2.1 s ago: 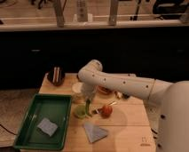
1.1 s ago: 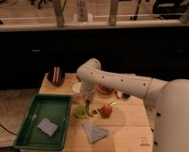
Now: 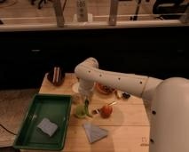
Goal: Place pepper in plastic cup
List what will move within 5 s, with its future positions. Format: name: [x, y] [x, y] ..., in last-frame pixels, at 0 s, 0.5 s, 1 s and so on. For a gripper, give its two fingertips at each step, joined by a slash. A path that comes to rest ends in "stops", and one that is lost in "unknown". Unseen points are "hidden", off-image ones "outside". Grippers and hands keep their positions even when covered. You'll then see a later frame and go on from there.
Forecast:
green pepper: [87, 108] [85, 110] [84, 112] [85, 113] [88, 113] [87, 118] stops
robot gripper: [84, 103]/[89, 103] [83, 104]/[88, 105] [81, 106]/[87, 106] [80, 106]/[87, 107] [77, 106]/[89, 106] [69, 106]/[94, 107] [68, 106]/[92, 107] stops

